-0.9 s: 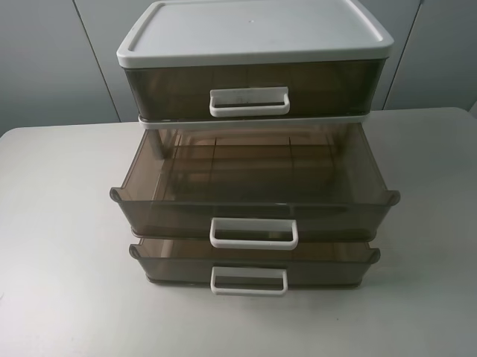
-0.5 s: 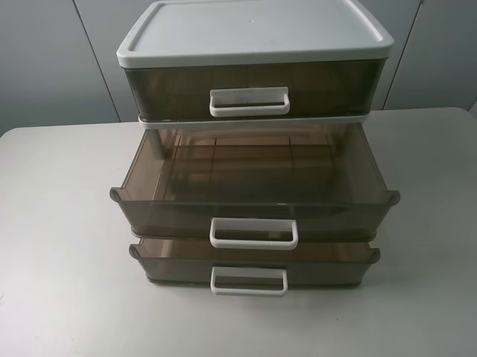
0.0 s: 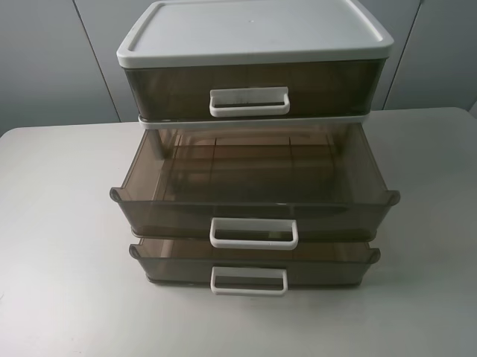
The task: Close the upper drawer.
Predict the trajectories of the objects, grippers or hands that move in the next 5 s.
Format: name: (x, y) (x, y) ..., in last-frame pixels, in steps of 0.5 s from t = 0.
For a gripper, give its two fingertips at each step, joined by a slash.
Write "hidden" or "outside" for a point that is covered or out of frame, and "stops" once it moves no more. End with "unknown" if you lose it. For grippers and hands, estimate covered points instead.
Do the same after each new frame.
translucent brown drawer with white handle: (255, 183) (255, 183) (255, 183) (255, 183) (255, 183) (255, 183) (255, 183) (255, 183) (253, 177) (253, 168) (253, 161)
black robot gripper: outside outside outside outside (337, 93)/(304, 170) (236, 219)/(234, 333) (228, 252)/(235, 356) (244, 268)/(254, 356) (245, 230)/(253, 337) (248, 200)/(255, 309) (250, 177)/(256, 283)

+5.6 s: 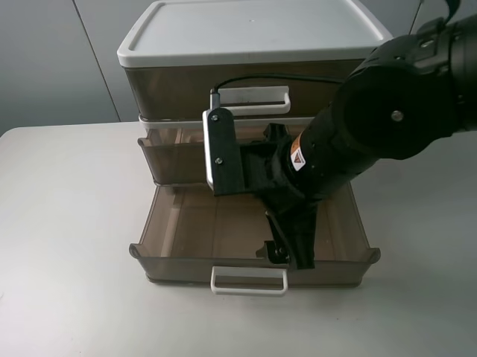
black robot gripper: (252, 152)/(257, 254) (247, 130)/(250, 231) (246, 129)/(247, 231) outside outside outside outside outside outside outside outside

